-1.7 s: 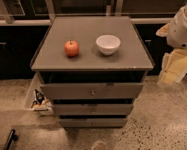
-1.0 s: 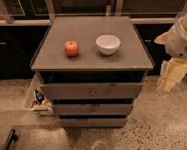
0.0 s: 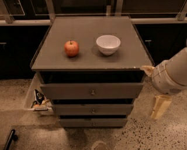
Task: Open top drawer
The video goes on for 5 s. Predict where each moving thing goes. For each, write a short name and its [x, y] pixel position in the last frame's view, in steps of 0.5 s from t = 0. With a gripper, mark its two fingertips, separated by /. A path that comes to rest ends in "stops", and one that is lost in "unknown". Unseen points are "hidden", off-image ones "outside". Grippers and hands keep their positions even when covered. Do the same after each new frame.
robot gripper: [141, 68]/[154, 118] [132, 71]/[148, 120] [128, 74]/[144, 119] [127, 76]/[140, 118] [125, 78]/[137, 116] [124, 78]/[135, 114] [122, 77]/[133, 112] [121, 75]/[130, 110] [119, 75]/[127, 110] [117, 74]/[124, 109] [116, 75]/[122, 108]

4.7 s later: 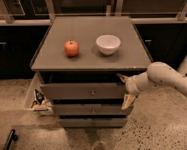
grey top drawer: [92, 87] [92, 87] [92, 87] [92, 87] [92, 88] [92, 89] [92, 90] [92, 90] [91, 92] stops
robot gripper: [117, 74]/[123, 109] [116, 75]/[121, 107] [115, 76]/[120, 105] [114, 78]/[118, 103] [115, 81]/[117, 100] [116, 84]/[117, 98] [117, 86]/[117, 98] [117, 87]/[118, 100] [119, 90]/[119, 101] [120, 91]/[120, 103] [120, 92]/[120, 103]

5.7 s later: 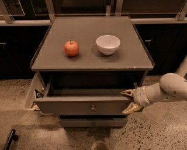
grey top drawer: [91, 94] [91, 95] [91, 96] [91, 97] [91, 98] [91, 99] [91, 100] [90, 102] stops
robot gripper: [120, 93]/[122, 112] [122, 95]/[124, 113] [124, 96]/[125, 114] [123, 99]/[125, 115] [123, 101]/[125, 115] [123, 103]/[126, 117] [124, 106]/[126, 121] [125, 109]/[127, 122] [125, 110]/[128, 122] [126, 110]/[129, 125] [126, 111]/[133, 132]

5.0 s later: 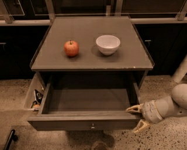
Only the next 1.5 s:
robot gripper: [126, 111]/[133, 132] [125, 100]/[142, 139] [127, 92]/[145, 136] [127, 86]/[147, 132]

